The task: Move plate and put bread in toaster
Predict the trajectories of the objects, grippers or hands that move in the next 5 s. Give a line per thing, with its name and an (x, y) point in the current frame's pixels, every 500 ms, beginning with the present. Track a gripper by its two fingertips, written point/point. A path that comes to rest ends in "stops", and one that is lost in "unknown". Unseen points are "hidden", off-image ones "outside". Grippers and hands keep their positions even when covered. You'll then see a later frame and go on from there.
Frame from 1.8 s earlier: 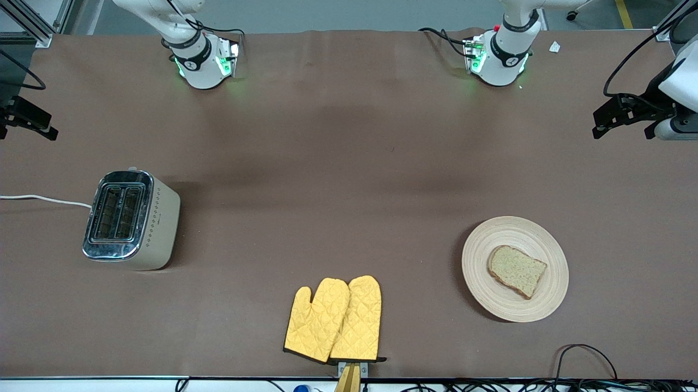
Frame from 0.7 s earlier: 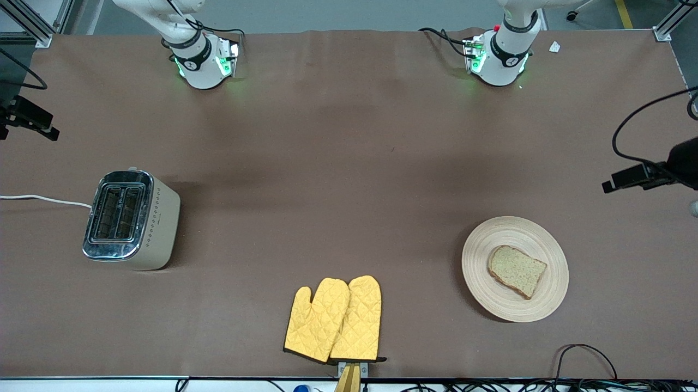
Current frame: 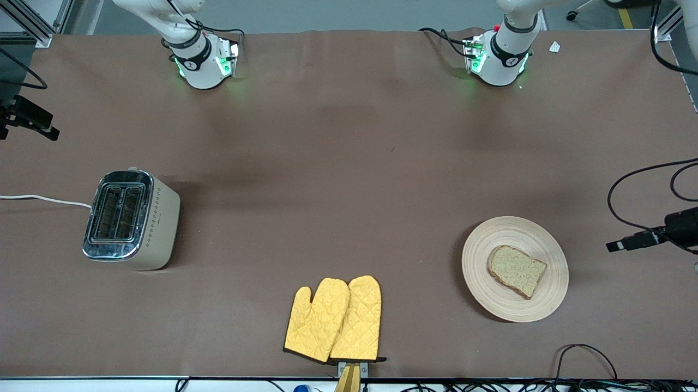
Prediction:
round wooden plate: (515, 269) (515, 269) (515, 269) (515, 269) (514, 270) (503, 271) (467, 271) (413, 256) (359, 240) (317, 227) (320, 223)
slice of bread: (517, 271) (517, 271) (517, 271) (517, 271) (515, 272) (504, 273) (469, 273) (415, 258) (361, 243) (321, 230) (324, 225)
robot's left gripper: (609, 246)/(626, 240) (586, 268)/(598, 265) (572, 274)/(578, 272) (563, 273)/(567, 273) (554, 270)/(556, 270) (549, 273)/(549, 273) (514, 276)/(514, 276) (445, 258)/(446, 259) (376, 234)/(377, 234) (356, 218)/(358, 218) (358, 214)/(362, 213)
robot's right gripper: (8, 135)/(55, 136) (8, 135)/(55, 136) (8, 135)/(55, 136) (8, 135)/(55, 136) (8, 135)/(55, 136) (8, 135)/(55, 136) (8, 135)/(55, 136) (7, 135)/(55, 136) (7, 135)/(55, 136) (6, 136)/(54, 138) (71, 168)/(111, 168)

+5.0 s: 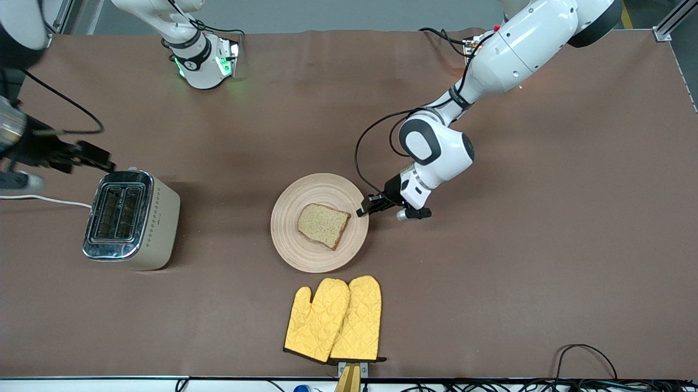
slice of bread: (324, 225) (326, 228) (326, 228) (326, 228) (326, 228) (315, 228) (250, 222) (153, 216) hidden hidden hidden
robot's left gripper: (358, 214)/(362, 214) (383, 235)/(399, 232) (430, 267)/(444, 265) (488, 284)/(504, 285) (513, 278)/(541, 278) (548, 234)/(586, 234) (593, 194)/(639, 194) (603, 161)/(653, 162) (579, 134)/(625, 136) (578, 127)/(624, 128) (582, 129)/(630, 130)
robot's right gripper: (73, 169)/(112, 169) (193, 206)/(226, 211) (270, 219)/(298, 226) (287, 218)/(304, 222) (300, 221)/(307, 223) (300, 224)/(301, 224) (222, 217)/(223, 217) (112, 206)/(114, 206) (74, 204)/(77, 204) (80, 207)/(82, 207) (98, 209)/(123, 211)

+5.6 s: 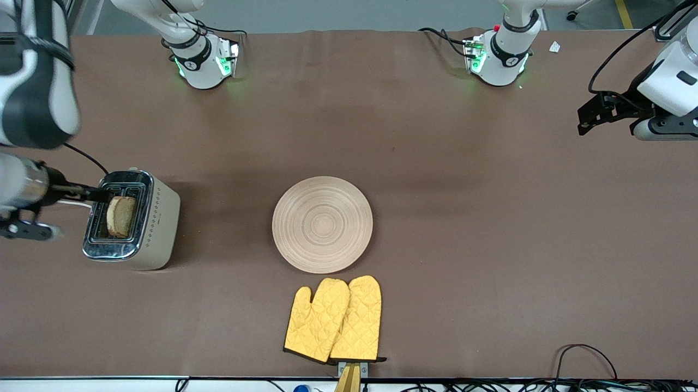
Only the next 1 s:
robot's right gripper: (63, 191)/(105, 197) (32, 148)/(75, 152) (36, 144)/(78, 147)

